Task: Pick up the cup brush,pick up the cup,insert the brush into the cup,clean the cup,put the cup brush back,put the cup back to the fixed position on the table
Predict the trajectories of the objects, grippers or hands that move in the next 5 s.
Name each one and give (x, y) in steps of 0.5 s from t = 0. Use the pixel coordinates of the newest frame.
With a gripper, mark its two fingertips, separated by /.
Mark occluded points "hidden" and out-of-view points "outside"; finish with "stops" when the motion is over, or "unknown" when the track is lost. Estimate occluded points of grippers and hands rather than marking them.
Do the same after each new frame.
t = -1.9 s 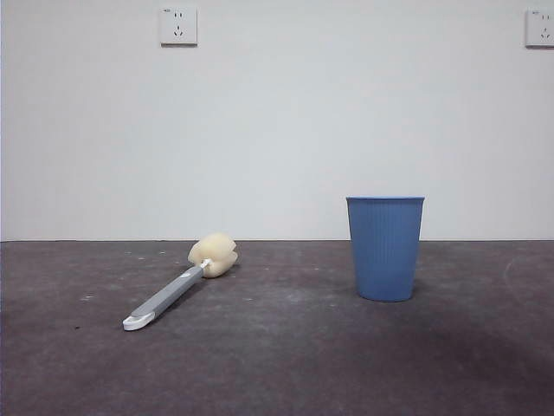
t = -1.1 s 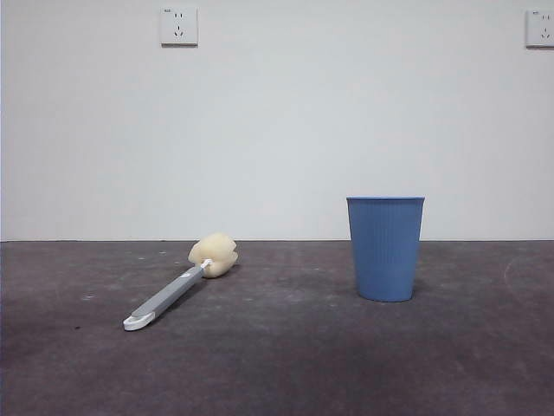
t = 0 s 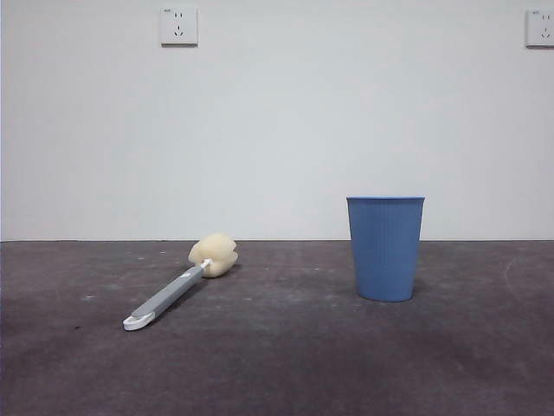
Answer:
cup brush with grey handle and sponge head: (183, 281) (183, 281) (183, 281) (183, 281) (184, 281) (182, 247) (154, 91) (123, 54) (121, 56) stops
left gripper: outside (2, 59)/(12, 38) (101, 207)/(166, 198) (125, 291)/(186, 296) (137, 305)/(168, 310) (132, 273)/(147, 281) (92, 110)/(108, 116) (53, 75)/(68, 77) (50, 78)/(66, 79) (49, 79)/(65, 79) (45, 80)/(61, 81)
right gripper: outside outside outside outside outside outside (511, 95)/(536, 127) (382, 187)/(461, 207) (359, 232)/(432, 239) (353, 240)/(417, 245) (351, 241)/(411, 245)

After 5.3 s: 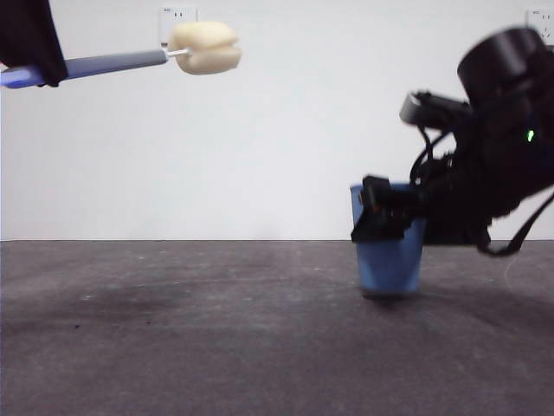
cup brush with grey handle and sponge head: (126, 60) (158, 139) (193, 177) (231, 201) (244, 203) (197, 202) (258, 205) (209, 187) (139, 126) (158, 169) (183, 258)
blue ribbed plastic cup: (390, 237) (431, 221) (435, 211) (390, 208) (381, 207) (382, 208) (380, 208) (379, 208) (394, 194) (417, 57) (448, 36)
left gripper: (42, 82)/(57, 83) (0, 150)/(7, 153) (0, 182)/(12, 186) (92, 204)/(100, 211) (114, 200)/(123, 204) (23, 188)/(25, 193) (138, 203)/(149, 205) (45, 171)/(55, 175) (3, 105)/(5, 109) (94, 181)/(109, 187) (141, 282)/(163, 288)
right gripper: (353, 237)/(414, 240) (408, 253)/(440, 217) (447, 257)/(450, 217) (406, 263)/(412, 221) (399, 264)/(405, 221) (398, 265)/(404, 222) (396, 264)/(403, 221) (388, 264)/(397, 222) (382, 242)/(406, 202) (368, 57)/(444, 52) (392, 23)/(480, 30)

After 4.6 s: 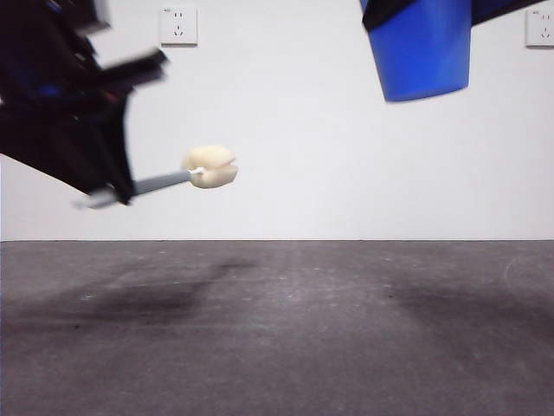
cup brush with grey handle and sponge head: (164, 179) (186, 270) (188, 280) stops
blue ribbed plastic cup: (420, 35) (452, 37) (450, 43) (412, 124) (385, 231) (388, 241) (390, 248) stops
left gripper: (110, 196)/(127, 202) (145, 294)/(168, 300) (149, 305)/(194, 306) (135, 232)/(196, 218) (123, 137)/(183, 111) (121, 140)/(181, 114) (115, 146)/(175, 121) (96, 165)/(151, 144) (85, 183)/(112, 173) (96, 179)/(108, 174) outside
right gripper: (366, 27)/(450, 28) (396, 23)/(485, 30) (396, 29)/(485, 38) (365, 128)/(438, 138) (349, 232)/(410, 237) (349, 243)/(413, 245) (359, 241)/(429, 243) (398, 172)/(479, 195) (473, 81)/(527, 119) (511, 88)/(530, 104) (519, 94)/(530, 103)

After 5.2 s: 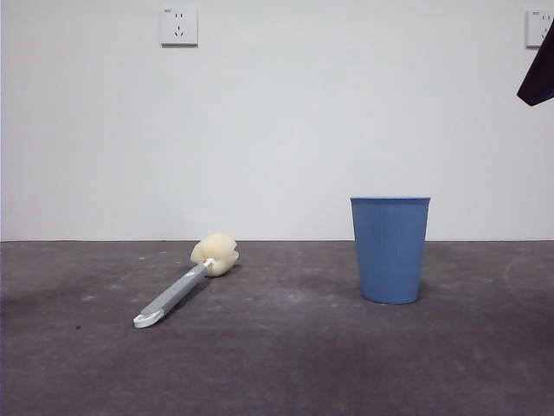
right gripper: (519, 94)/(530, 103) (519, 94)/(530, 103) (519, 94)/(530, 103) (519, 94)/(530, 103) (519, 94)/(530, 103) (523, 79)/(533, 88) (538, 23)/(547, 31) outside outside outside outside

